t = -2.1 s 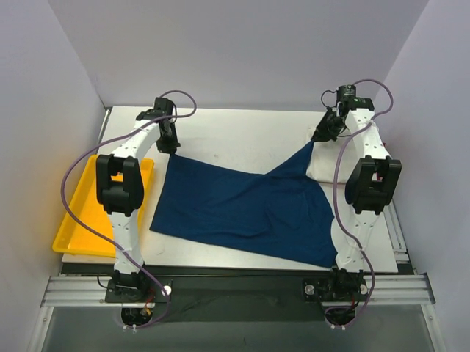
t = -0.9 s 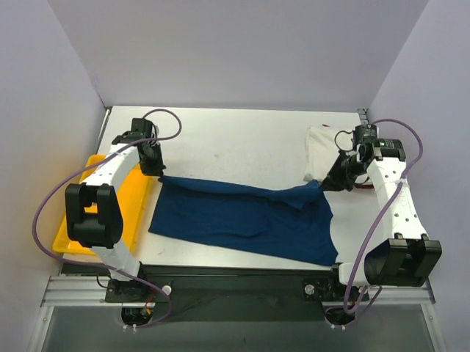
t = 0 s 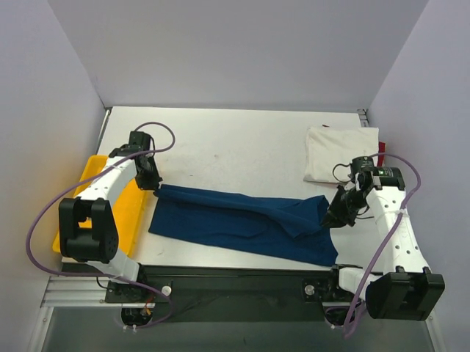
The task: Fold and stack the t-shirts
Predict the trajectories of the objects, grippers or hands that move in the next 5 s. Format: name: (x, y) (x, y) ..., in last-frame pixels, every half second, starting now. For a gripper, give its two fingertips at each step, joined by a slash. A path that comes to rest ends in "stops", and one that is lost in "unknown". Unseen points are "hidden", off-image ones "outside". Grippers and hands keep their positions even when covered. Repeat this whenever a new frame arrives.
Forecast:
robot's left gripper: (156, 188)/(156, 188) (166, 188)/(180, 184) (185, 197)/(198, 192) (189, 200)/(202, 196) stops
robot's right gripper: (321, 225)/(323, 227) (314, 227)/(328, 234) (268, 230)/(279, 229) (266, 251)/(277, 250) (280, 244)/(293, 244) (286, 241)/(298, 241) (285, 244)/(290, 244) (286, 245)/(287, 245) (271, 243)/(273, 243) (262, 243)/(269, 242) (289, 207)/(306, 213)

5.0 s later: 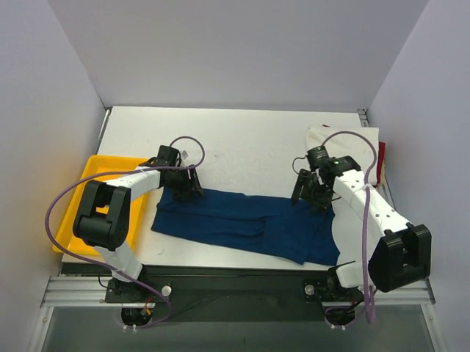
navy blue t-shirt: (248, 224) (248, 224) (248, 224) (246, 223) (245, 222) (244, 222) (240, 222) (229, 212) (226, 206) (227, 205) (228, 200)
robot's left gripper: (191, 199)/(204, 195) (190, 195)/(203, 189) (190, 194)/(202, 189) (187, 193)/(200, 188) (184, 185)/(199, 180) (189, 199)/(203, 194) (180, 213)/(195, 207) (177, 217)/(192, 211) (173, 217)/(189, 211) (174, 223)/(190, 216) (177, 226)/(192, 220)
robot's right gripper: (294, 205)/(311, 212) (322, 202)/(338, 211) (329, 207)/(332, 209) (333, 208)/(336, 210) (321, 192)/(333, 199) (291, 208)/(302, 213) (279, 203)/(291, 206) (259, 176)/(270, 179) (246, 158)/(258, 163) (256, 171)/(269, 175) (258, 185)/(269, 190)

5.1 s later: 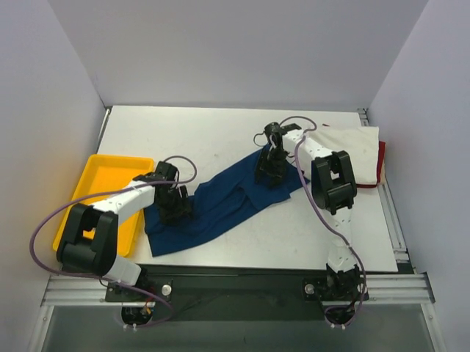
navy blue t-shirt: (228, 199) (223, 182) (222, 182) (226, 184) (236, 186) (245, 185) stops
robot's left gripper: (178, 224)/(193, 218) (190, 199)/(204, 193) (183, 217)/(198, 211) (191, 230)/(206, 223) (222, 237)/(237, 231) (247, 230)/(262, 227) (187, 227)/(203, 221) (180, 244)/(195, 241) (187, 239)/(200, 237) (195, 238)/(200, 237) (202, 241)/(202, 241)
robot's right gripper: (257, 183)/(269, 187) (255, 152)/(265, 158) (253, 157)/(264, 163) (253, 164)/(263, 170) (269, 151)/(279, 157) (273, 145)/(284, 150) (257, 197)/(270, 201) (241, 253)/(254, 255) (237, 254)/(247, 256) (242, 258)/(247, 259) (252, 261)/(254, 262)

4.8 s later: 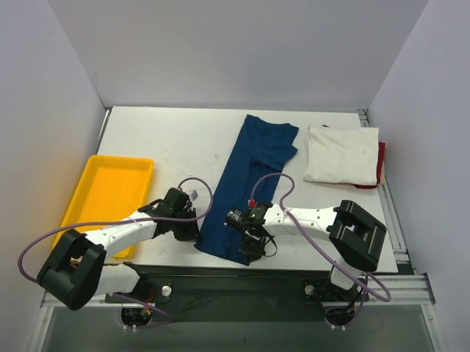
navy blue t-shirt: (247, 186) (249, 189) (250, 190) (250, 190) (249, 195) (249, 198) (253, 187) (256, 178) stops
robot's left gripper: (201, 240)/(201, 240) (202, 242)/(202, 242) (199, 247)/(206, 246) (203, 249)/(203, 249) (201, 258)/(201, 258) (203, 246)/(203, 246) (212, 224)/(212, 224) (229, 191)/(229, 191) (233, 172)/(233, 172) (226, 173)/(234, 169) (218, 182)/(228, 178)
robot's right gripper: (246, 259)/(250, 260) (258, 264)/(260, 264) (254, 261)/(266, 265) (253, 263)/(258, 264) (258, 269)/(260, 270) (260, 268)/(262, 269) (273, 231)/(275, 233) (282, 195)/(284, 196) (284, 179)/(286, 179) (277, 172)/(286, 175) (268, 168)/(280, 172)

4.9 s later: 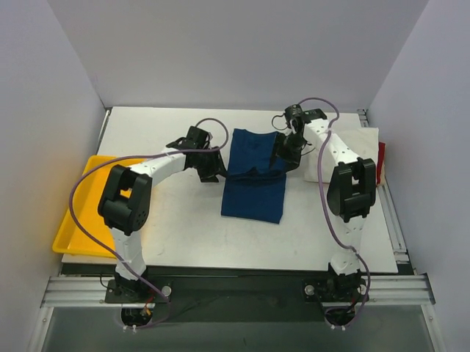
robot's left gripper: (219, 180)/(229, 176) (220, 201)/(230, 197) (225, 204)/(231, 202) (224, 204)/(232, 202) (217, 211)/(227, 209) (215, 214)/(224, 212) (215, 213)/(224, 211) (219, 210)/(227, 208) (220, 212)/(226, 211) (226, 215)/(226, 215) (223, 216)/(223, 216)
robot's right gripper: (270, 168)/(281, 172) (251, 178)/(263, 182) (250, 188)/(261, 190) (264, 155)/(274, 160) (270, 187)/(282, 192) (274, 218)/(285, 223) (274, 219)/(279, 222) (275, 220)/(278, 221) (276, 220)/(278, 221) (276, 220)/(278, 221) (282, 217)/(284, 218)

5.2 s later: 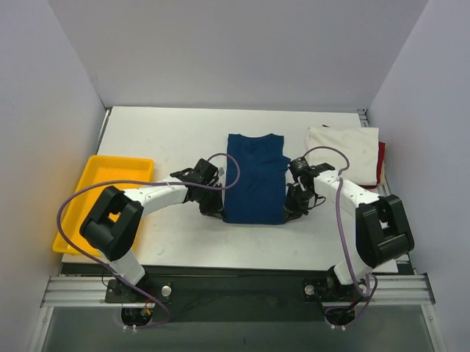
navy blue t-shirt: (256, 180) (256, 194) (256, 201) (259, 196) (260, 192) (260, 187) stops
robot's left gripper: (225, 217)/(225, 217) (219, 223)/(219, 223) (220, 210)/(220, 210) (226, 192)/(226, 192) (228, 178)/(228, 178) (224, 175)/(224, 175) (219, 175)/(224, 173) (210, 178)/(224, 173) (217, 192)/(230, 187) (223, 191)/(232, 187) (228, 195)/(230, 194)
robot's right gripper: (284, 219)/(286, 220) (288, 232)/(290, 233) (295, 222)/(298, 223) (299, 187)/(301, 188) (291, 163)/(294, 164) (284, 159)/(287, 160) (277, 158)/(285, 161) (269, 157)/(290, 165) (277, 176)/(297, 186) (280, 175)/(299, 185) (277, 179)/(296, 189)

